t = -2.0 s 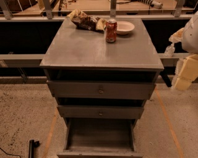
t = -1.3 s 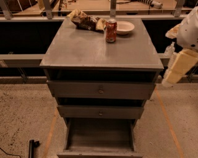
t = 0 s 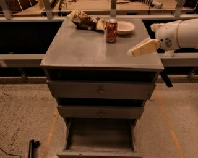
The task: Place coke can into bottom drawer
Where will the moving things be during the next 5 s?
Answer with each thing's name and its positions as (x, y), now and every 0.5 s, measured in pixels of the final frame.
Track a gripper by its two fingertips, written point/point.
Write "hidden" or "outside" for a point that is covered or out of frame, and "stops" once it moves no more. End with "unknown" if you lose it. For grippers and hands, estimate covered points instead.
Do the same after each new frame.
red coke can: (111, 31) (111, 31) (111, 31) (111, 31) (111, 31) (111, 31) (111, 31) (110, 31) (107, 31) (107, 30) (108, 29)
robot gripper with cream fingers: (130, 53)/(152, 27) (128, 53)/(151, 28) (120, 49)/(145, 27) (111, 46)/(138, 27) (106, 45)/(130, 31) (103, 44)/(126, 29) (99, 39)/(121, 24) (95, 33)/(111, 22) (98, 29)/(103, 24) (98, 27)/(104, 22) (98, 26)/(105, 21)

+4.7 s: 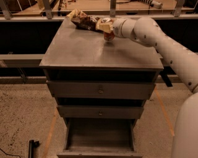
red coke can: (108, 29) (108, 29) (108, 30) (107, 32) (105, 40) (103, 47) (101, 52) (99, 66) (94, 75) (87, 91) (83, 109)
robot gripper with cream fingers: (98, 27)/(105, 22) (98, 26)/(105, 21) (98, 26)/(105, 21) (98, 28)/(105, 23) (97, 34)/(103, 29) (96, 41)/(101, 34) (93, 49)/(100, 40) (91, 64)/(97, 54) (86, 75)/(94, 63) (81, 93)/(88, 79) (77, 114)/(84, 97)

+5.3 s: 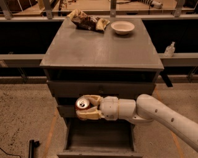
red coke can: (83, 109) (85, 119) (90, 127) (95, 130) (96, 131) (97, 132) (97, 132) (97, 134) (98, 135) (99, 137) (100, 137)
robot gripper with cream fingers: (77, 114)/(84, 97) (81, 125)/(85, 109) (86, 135)/(90, 119) (92, 138)/(94, 123) (93, 138)/(95, 124) (93, 139)/(95, 126) (94, 138)/(95, 126) (95, 139)/(97, 128) (95, 141)/(97, 130) (96, 145)/(100, 128) (100, 144)/(104, 127)

